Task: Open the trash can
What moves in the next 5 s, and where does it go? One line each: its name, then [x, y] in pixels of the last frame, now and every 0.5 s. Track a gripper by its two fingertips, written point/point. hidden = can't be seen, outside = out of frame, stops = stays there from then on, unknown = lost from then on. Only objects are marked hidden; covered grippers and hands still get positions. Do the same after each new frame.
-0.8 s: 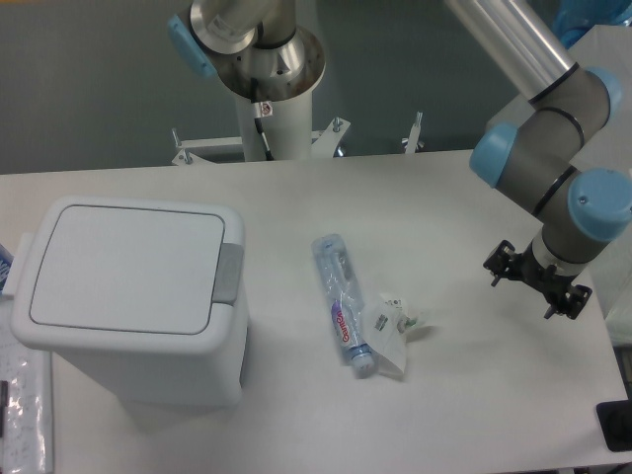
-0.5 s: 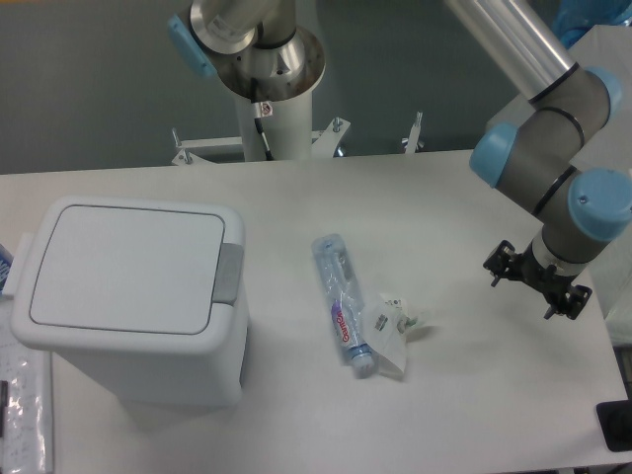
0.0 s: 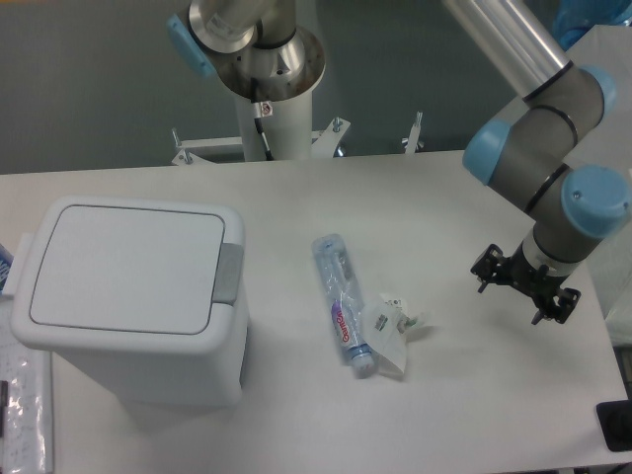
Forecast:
white trash can lid: [127, 269] [127, 269] [127, 269] [127, 269] [127, 269] [127, 269] [127, 269] [127, 269] [88, 249] [37, 225] [34, 225]
gripper: [532, 320]/[483, 290] [516, 331]/[458, 313] [486, 334]/[424, 312] [415, 344]/[349, 316] [326, 308]/[260, 276] [301, 308]/[236, 274] [303, 313]/[239, 280] [298, 317]/[235, 285] [298, 317]/[235, 285] [299, 316]/[235, 283] [350, 316]/[282, 285]

